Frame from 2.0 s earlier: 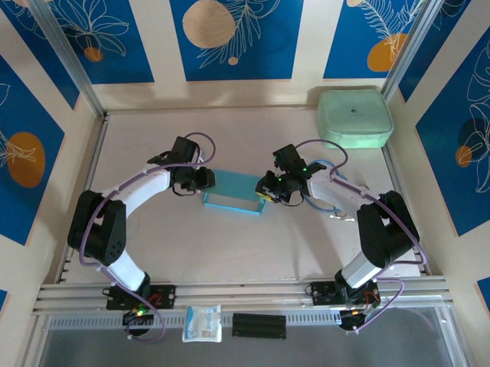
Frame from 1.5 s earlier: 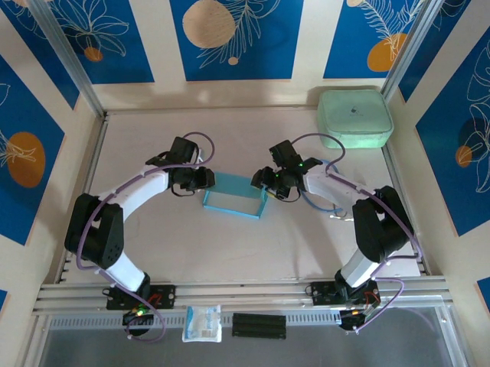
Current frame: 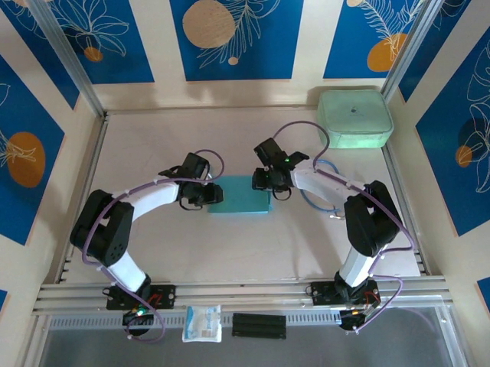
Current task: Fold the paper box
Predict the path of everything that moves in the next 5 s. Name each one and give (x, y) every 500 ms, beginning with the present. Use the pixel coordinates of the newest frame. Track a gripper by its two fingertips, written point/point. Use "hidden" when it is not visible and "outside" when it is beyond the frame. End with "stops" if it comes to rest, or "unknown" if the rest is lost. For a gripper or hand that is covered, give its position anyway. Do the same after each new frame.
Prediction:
blue paper box: (240, 194) (241, 193) (240, 193) (237, 193) (235, 193) (228, 196) (229, 194) (224, 191) (218, 188) (214, 187) (216, 190)
robot's left gripper: (211, 201)/(221, 199) (213, 199)/(222, 198) (207, 198)/(222, 197) (203, 187)/(220, 186) (206, 193)/(219, 190) (189, 197)/(206, 186) (209, 192)/(215, 183) (209, 185)/(211, 180) (200, 181)/(203, 177) (192, 182)/(196, 176) (185, 186)/(194, 171)
robot's right gripper: (259, 185)/(271, 186) (263, 189)/(281, 192) (260, 192)/(269, 194) (261, 192)/(267, 192) (256, 191)/(262, 192) (254, 193)/(258, 194) (255, 193)/(258, 194) (257, 187)/(268, 190) (216, 226)/(224, 200) (206, 196)/(210, 177) (211, 189)/(212, 183)

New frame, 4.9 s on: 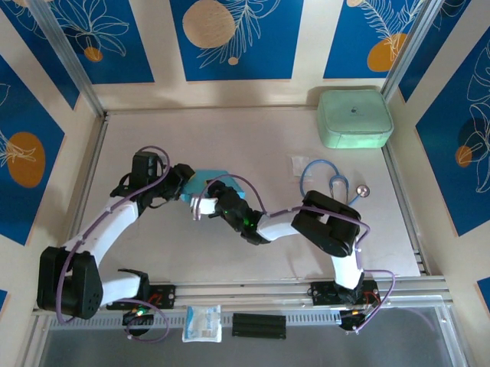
blue paper box: (211, 188) (234, 198) (247, 209) (244, 211) (245, 211) (245, 210) (245, 210) (244, 210) (242, 209) (239, 209) (238, 209)
robot's left gripper: (188, 185)/(194, 174) (151, 162)/(172, 154) (152, 187)/(177, 185) (163, 194)/(187, 193) (175, 194)/(196, 197) (192, 205)/(212, 210) (197, 209)/(212, 214) (200, 211)/(211, 214) (203, 213)/(208, 213) (203, 212)/(208, 213) (190, 193)/(201, 199)
robot's right gripper: (206, 189)/(208, 181) (239, 192)/(239, 184) (246, 218)/(245, 212) (243, 224)/(243, 205) (240, 215)/(242, 195) (274, 179)/(287, 174) (277, 191)/(284, 189) (274, 193)/(278, 192) (274, 193)/(275, 192) (272, 194)/(273, 194) (270, 196)/(271, 195)

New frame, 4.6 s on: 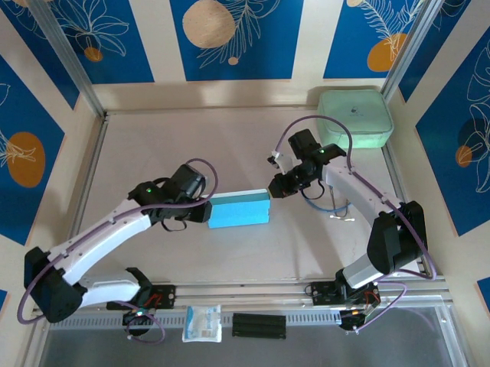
robot's left gripper: (199, 210)/(207, 211) (190, 194)/(201, 200) (193, 194)/(202, 198) (200, 197)/(204, 199) (203, 198)/(203, 198) (202, 198)/(203, 198) (202, 198)/(202, 198) (201, 198)/(201, 198) (202, 191)/(202, 191) (200, 195)/(200, 195) (199, 200)/(203, 200)

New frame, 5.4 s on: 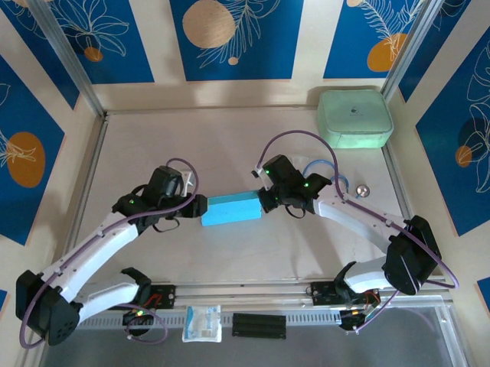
blue paper box: (230, 208) (230, 208) (231, 209) (231, 209) (231, 210) (231, 210) (231, 210) (230, 210) (231, 211) (232, 216) (232, 230)
robot's left gripper: (194, 203)/(205, 204) (192, 198)/(205, 193) (195, 202)/(202, 198) (196, 200)/(203, 197) (196, 200)/(203, 197) (196, 202)/(204, 198) (184, 202)/(200, 196) (195, 204)/(198, 202) (188, 206)/(201, 200) (194, 211)/(206, 205) (193, 236)/(208, 230)
robot's right gripper: (263, 196)/(264, 196) (263, 196)/(264, 196) (262, 197)/(264, 196) (260, 200)/(267, 196) (261, 188)/(269, 187) (261, 199)/(268, 198) (261, 197)/(268, 196) (262, 197)/(268, 196) (263, 197)/(270, 197) (259, 200)/(267, 200) (268, 237)/(279, 235)

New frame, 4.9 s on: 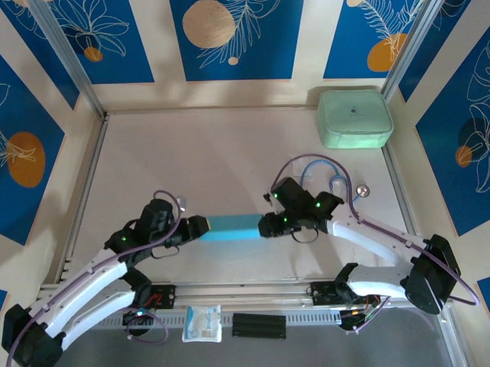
blue paper box: (231, 228) (234, 238) (232, 227) (227, 174) (225, 141) (226, 138) stops
robot's left gripper: (198, 230)/(209, 225) (189, 245)/(210, 238) (204, 239)/(215, 237) (199, 179)/(208, 176) (204, 141)/(214, 137) (201, 137)/(222, 130) (191, 131)/(213, 123) (161, 153)/(188, 150) (131, 185)/(161, 183) (136, 192)/(164, 192) (142, 174)/(168, 174)
robot's right gripper: (263, 229)/(271, 228) (264, 232)/(281, 233) (255, 233)/(262, 233) (244, 167)/(249, 168) (246, 130)/(251, 132) (239, 134)/(256, 138) (241, 104)/(264, 107) (279, 142)/(305, 141) (319, 179)/(344, 185) (310, 177)/(333, 177) (308, 173)/(331, 172)

